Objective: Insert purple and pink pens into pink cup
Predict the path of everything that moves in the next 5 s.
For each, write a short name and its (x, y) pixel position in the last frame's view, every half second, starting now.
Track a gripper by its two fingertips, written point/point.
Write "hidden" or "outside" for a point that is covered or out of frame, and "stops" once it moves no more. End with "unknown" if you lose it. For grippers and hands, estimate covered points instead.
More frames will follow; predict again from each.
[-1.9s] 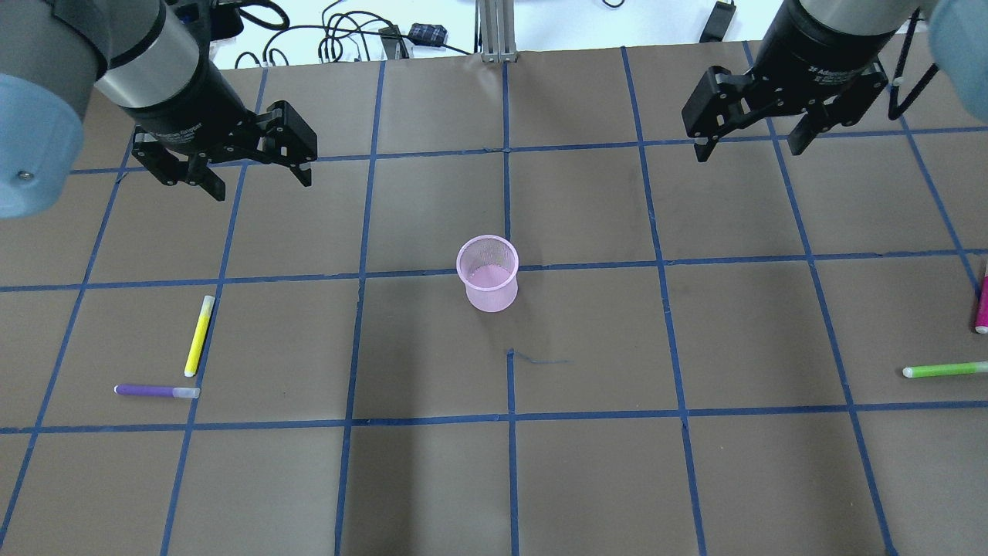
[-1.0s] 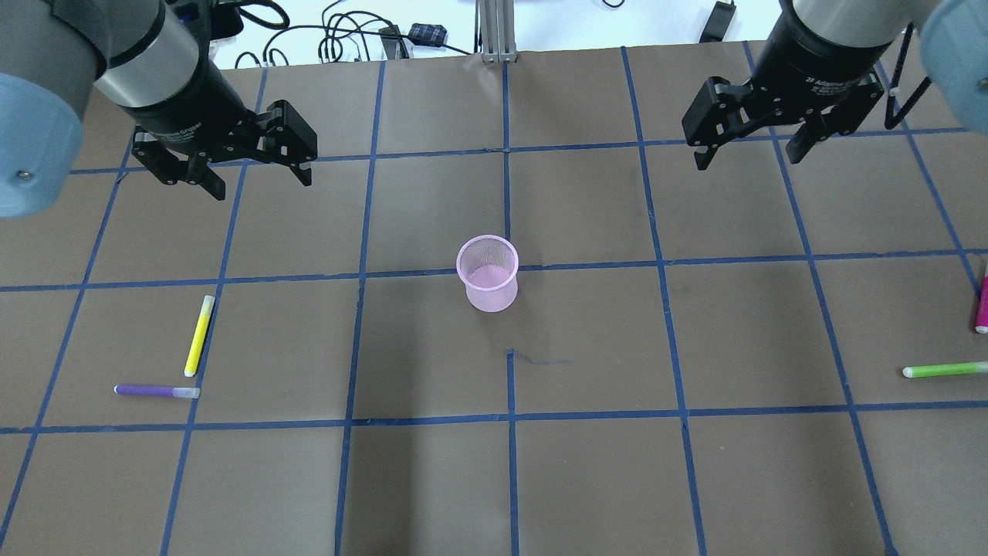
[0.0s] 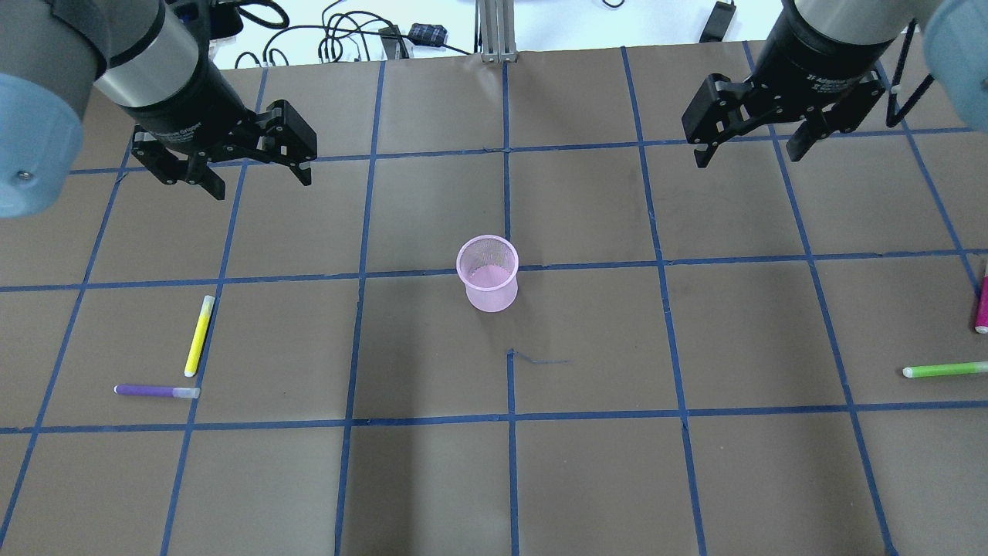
pink pen: (985, 297) (985, 297) (985, 297) (985, 297) (985, 297) (985, 297) (985, 297) (985, 297) (986, 286) (952, 256) (848, 230)
robot's left gripper: (228, 192)/(306, 179) (229, 193)/(307, 180) (206, 193)/(283, 183) (131, 205)/(202, 205) (50, 258)/(96, 279) (47, 304)/(54, 352) (85, 322)/(70, 378) (117, 331)/(96, 388) (118, 352)/(98, 408) (125, 356)/(105, 412) (132, 359)/(112, 412)
robot's right gripper: (701, 161)/(787, 155) (705, 162)/(791, 156) (737, 164)/(822, 162) (819, 196)/(899, 205) (877, 247)/(951, 261) (956, 287)/outside (971, 313)/outside (971, 320)/outside (986, 322)/outside (981, 285)/outside (834, 251)/(847, 256)

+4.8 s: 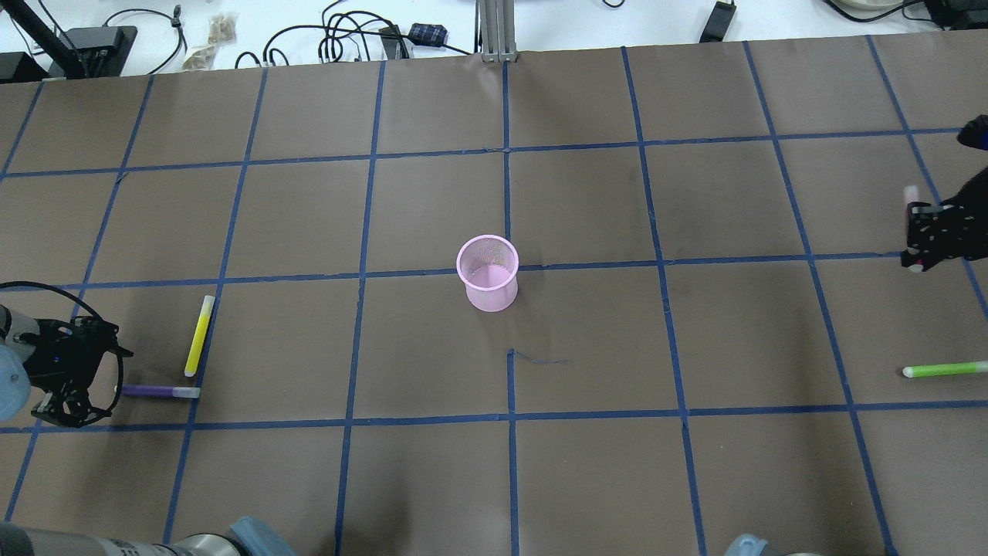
pink pen: (914, 229) (761, 233) (608, 237) (488, 237) (464, 233) (466, 249) (472, 257) (479, 268) stops
purple pen: (157, 391) (158, 389) (159, 387) (152, 384) (123, 371) (89, 333) (137, 276) (192, 221) (270, 224) (351, 235) (432, 246)
robot's left gripper: (130, 358)/(110, 413) (135, 360)/(117, 412) (135, 380)/(130, 396) (129, 382)/(128, 388) (94, 376)/(92, 381) (54, 346)/(53, 351) (81, 283)/(80, 288) (153, 234)/(154, 240) (242, 230)/(244, 235) (332, 245)/(335, 249) (391, 264)/(394, 269)
robot's right gripper: (912, 261)/(925, 264) (718, 248)/(730, 255) (544, 269)/(554, 280) (457, 239)/(463, 252) (439, 238)/(443, 251) (442, 255)/(446, 267) (443, 260)/(447, 272) (445, 244)/(455, 274) (500, 186)/(518, 236) (615, 201)/(657, 244) (698, 170)/(764, 195)

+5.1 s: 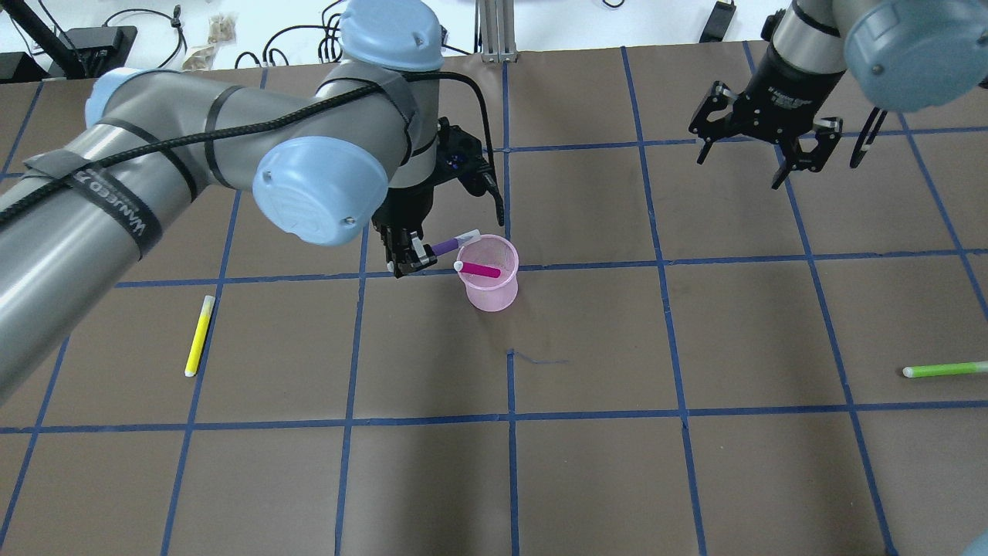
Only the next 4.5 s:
purple pen: (442, 247) (448, 255) (455, 263) (463, 269) (474, 272) (482, 276) stops
robot's left gripper: (397, 265)/(400, 270) (413, 268)/(415, 273) (429, 271)/(431, 277) (422, 271)/(424, 276) (418, 258)/(428, 286) (418, 248)/(429, 283) (353, 207)/(370, 245) (226, 191)/(259, 222) (206, 184)/(257, 191) (218, 176)/(286, 174)
robot's right gripper: (704, 161)/(772, 184) (727, 124)/(804, 135) (712, 140)/(790, 146) (711, 117)/(792, 121) (704, 129)/(785, 131) (700, 127)/(782, 127) (700, 128)/(782, 128) (697, 131)/(779, 131) (687, 128)/(770, 122) (690, 120)/(773, 113)

